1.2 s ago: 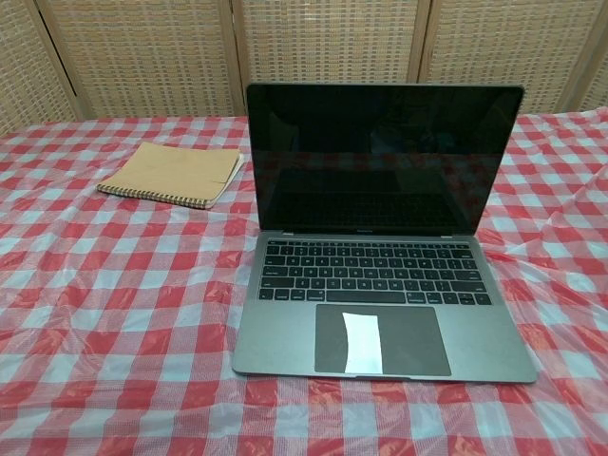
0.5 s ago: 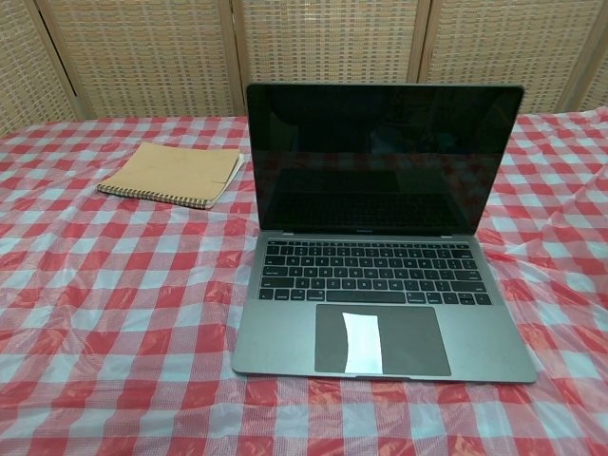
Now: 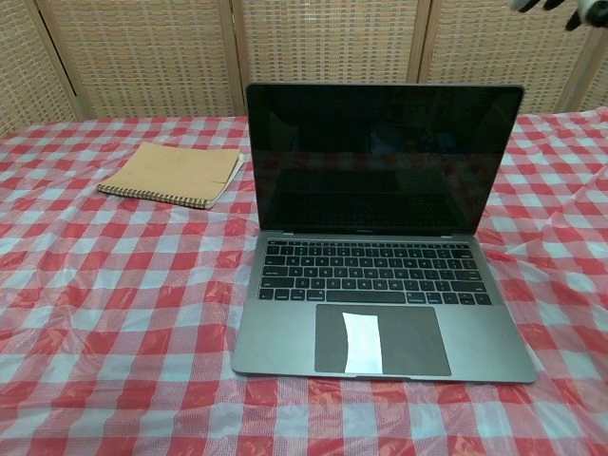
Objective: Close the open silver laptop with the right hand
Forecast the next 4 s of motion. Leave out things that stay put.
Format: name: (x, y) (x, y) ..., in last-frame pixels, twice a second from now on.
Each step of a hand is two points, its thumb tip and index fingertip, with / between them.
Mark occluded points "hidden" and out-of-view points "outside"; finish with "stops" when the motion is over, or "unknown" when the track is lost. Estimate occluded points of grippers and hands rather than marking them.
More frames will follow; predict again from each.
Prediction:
silver laptop: (378, 237) (378, 237) (378, 237) (379, 244) (381, 279) (382, 301) (381, 309) stops
right robot hand: (583, 4)/(516, 8) (476, 35)/(433, 67) (447, 74)/(417, 99) (449, 82)/(416, 115) (446, 137)/(413, 181) (446, 224)/(418, 268) (454, 253)/(425, 291) (465, 240)/(430, 272) outside

